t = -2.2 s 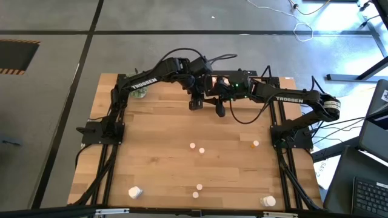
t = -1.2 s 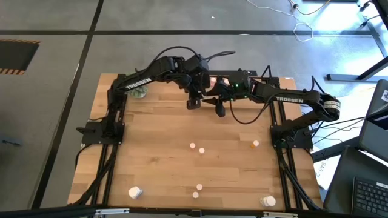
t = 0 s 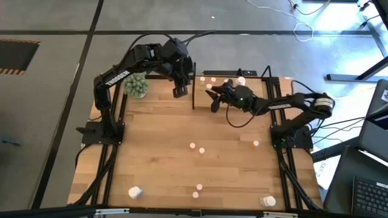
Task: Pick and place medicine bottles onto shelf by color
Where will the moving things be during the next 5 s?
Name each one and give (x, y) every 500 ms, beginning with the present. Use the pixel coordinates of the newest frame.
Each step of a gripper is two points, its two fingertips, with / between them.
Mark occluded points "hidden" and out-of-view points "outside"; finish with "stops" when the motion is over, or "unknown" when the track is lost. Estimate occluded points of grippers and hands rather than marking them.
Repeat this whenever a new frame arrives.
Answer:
robot's right gripper: (206, 90)/(208, 87) (201, 90)/(204, 87) (201, 91)/(204, 88) (199, 90)/(201, 87) stops

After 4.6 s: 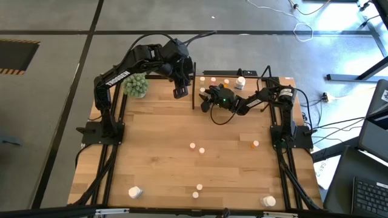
robot's left gripper: (190, 78)/(191, 84) (189, 78)/(190, 85) (188, 79)/(189, 86) (188, 79)/(189, 86) (186, 81)/(187, 87) (175, 83)/(176, 89) (169, 93)/(170, 100) (169, 102)/(171, 109) (181, 116)/(182, 123) (186, 130)/(186, 136) (178, 140)/(178, 146)
robot's right gripper: (199, 94)/(203, 90) (199, 93)/(203, 89) (199, 91)/(203, 87) (198, 90)/(202, 85) (203, 79)/(207, 74) (225, 98)/(228, 91) (243, 110)/(244, 103) (248, 117)/(248, 110) stops

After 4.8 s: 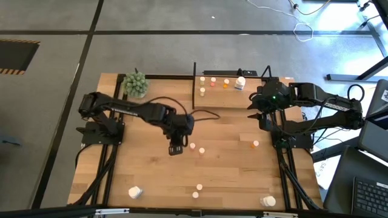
robot's left gripper: (181, 139)/(182, 145) (176, 139)/(177, 145) (178, 143)/(178, 149) (186, 148)/(186, 153) (191, 143)/(192, 149) (192, 144)/(193, 150) (193, 142)/(193, 147) (194, 142)/(195, 148) stops
robot's right gripper: (248, 117)/(247, 110) (244, 115)/(244, 107) (241, 114)/(241, 106) stops

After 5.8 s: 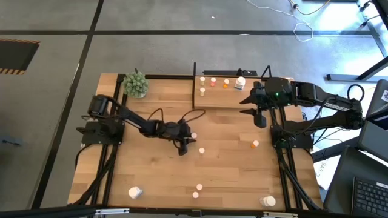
red medicine bottle with white cap: (193, 137) (192, 127) (191, 119) stops
robot's left gripper: (196, 138)/(196, 140) (192, 124)/(192, 127) (193, 120)/(193, 122) (193, 119)/(193, 122) (192, 120)/(192, 123) stops
robot's right gripper: (240, 112)/(240, 104) (228, 113)/(227, 105) (209, 117)/(207, 109) (197, 121)/(194, 114) (194, 123)/(191, 115) stops

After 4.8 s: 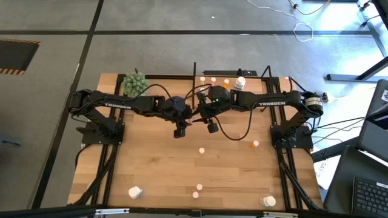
red medicine bottle with white cap: (190, 121) (189, 121) (199, 111) (209, 101) (215, 93) (214, 90) (213, 91) stops
robot's left gripper: (192, 119)/(192, 124) (188, 119)/(188, 124) (183, 111)/(184, 117) (178, 104)/(180, 110) stops
robot's right gripper: (192, 122)/(190, 117) (192, 122)/(190, 117) (194, 120)/(192, 115) (207, 103)/(208, 98) (216, 91)/(218, 87) (213, 90)/(215, 86) (212, 92)/(214, 88) (212, 90)/(214, 86) (211, 91)/(214, 87) (211, 91)/(215, 86) (209, 93)/(212, 88)

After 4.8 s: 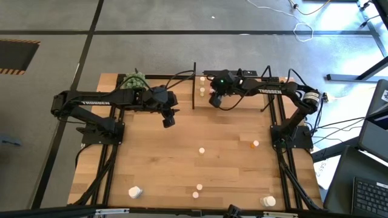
robot's left gripper: (179, 104)/(180, 110) (179, 104)/(180, 110) (178, 104)/(180, 110) (173, 105)/(175, 111) (174, 109)/(175, 115) (175, 111)/(175, 117) (179, 119)/(178, 125) stops
robot's right gripper: (210, 94)/(213, 88) (209, 92)/(212, 86) (213, 89)/(217, 83) (228, 107)/(229, 99) (256, 128)/(258, 121) (262, 139)/(263, 132) (257, 145)/(258, 138) (257, 146)/(258, 139) (255, 147)/(257, 140) stops

